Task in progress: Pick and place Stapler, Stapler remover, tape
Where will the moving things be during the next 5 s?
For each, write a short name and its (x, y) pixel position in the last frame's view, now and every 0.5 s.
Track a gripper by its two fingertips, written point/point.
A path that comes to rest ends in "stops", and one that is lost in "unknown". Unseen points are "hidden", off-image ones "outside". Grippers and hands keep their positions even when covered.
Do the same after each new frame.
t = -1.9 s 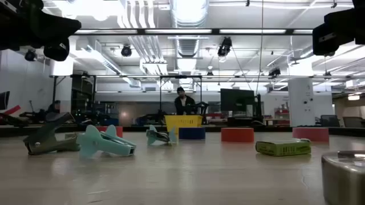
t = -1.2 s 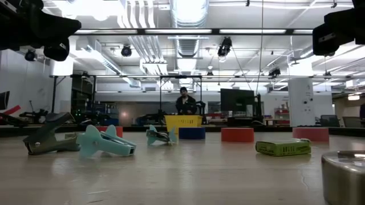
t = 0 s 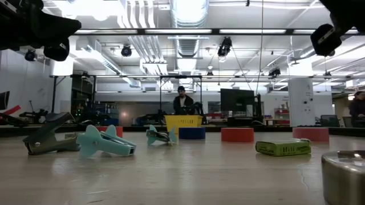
pink tape roll: (311, 135) (311, 135) (311, 135) (311, 135) (310, 134) (309, 132) (303, 115) (328, 60) hidden hidden hidden
robot's right gripper: (318, 2)/(317, 2) (299, 65)/(297, 79) (298, 90)/(310, 96) (305, 120)/(321, 121) (311, 135)/(325, 134) (314, 132)/(317, 132) (306, 115)/(308, 115) (327, 69)/(328, 71) outside outside outside

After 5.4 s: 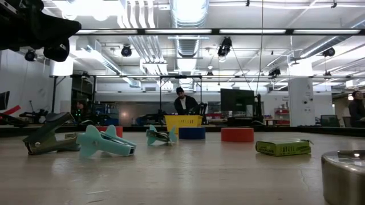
red tape roll: (237, 135) (237, 135) (237, 135) (237, 135) (237, 135) (237, 135) (239, 134) (241, 133) (272, 111) hidden hidden
robot's right gripper: outside outside (311, 58)/(317, 65) (250, 77)/(260, 81) (236, 110)/(249, 112) (236, 124)/(247, 125) (236, 130)/(246, 132) (244, 133)/(247, 133) (276, 117)/(278, 117) outside outside

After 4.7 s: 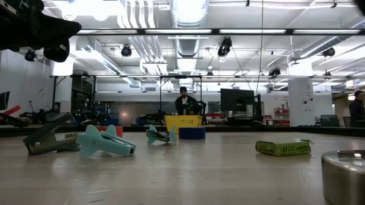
blue tape roll: (192, 133) (192, 133) (192, 133) (192, 133) (192, 133) (192, 133) (192, 133) (192, 133) (197, 128) (210, 115) (224, 101)
robot's right gripper: outside outside outside outside (337, 99)/(343, 105) (284, 70)/(289, 80) (229, 80)/(236, 86) (205, 100)/(213, 105) (195, 125)/(205, 128) (201, 134)/(206, 135) (224, 112)/(226, 113)

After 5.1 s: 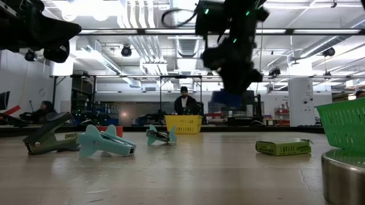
blue tape roll: (226, 99) (298, 73) (355, 52) hidden hidden hidden hidden hidden hidden hidden hidden
robot's right gripper: (230, 106)/(232, 106) (300, 66)/(302, 67) outside outside outside outside outside (324, 76)/(325, 77) (283, 75)/(274, 79) (275, 88)/(257, 93) (291, 123)/(267, 125)

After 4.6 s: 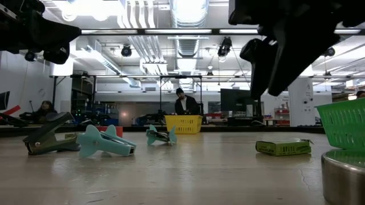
green staple box: (283, 147) (283, 147) (270, 139) (238, 118) (206, 97) (183, 85) (182, 94) (184, 105) hidden hidden hidden
robot's right gripper: (277, 93)/(257, 98) (301, 138)/(273, 136) (300, 154)/(277, 149) (260, 134)/(254, 132) (209, 98)/(206, 97) (179, 81)/(181, 81) (178, 99)/(183, 100) (183, 113)/(188, 112) (182, 113)/(190, 112) (182, 97)/(191, 96) (211, 67)/(211, 68)

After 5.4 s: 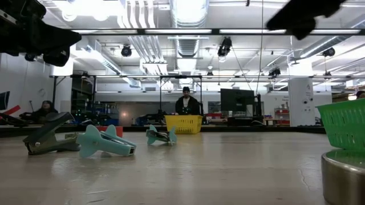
robot's left gripper: (79, 42)/(78, 41) (79, 43)/(78, 42) (79, 43)/(78, 42) (81, 16)/(80, 14) (90, 23)/(88, 20) (111, 30)/(110, 15) (133, 21)/(132, 3) (142, 60)/(146, 47) (145, 83)/(150, 74) (142, 118)/(149, 112) (147, 128)/(155, 123)
robot's right gripper: (265, 30)/(265, 30) (298, 11)/(298, 11) (314, 19)/(314, 19) (315, 23)/(315, 23) stops

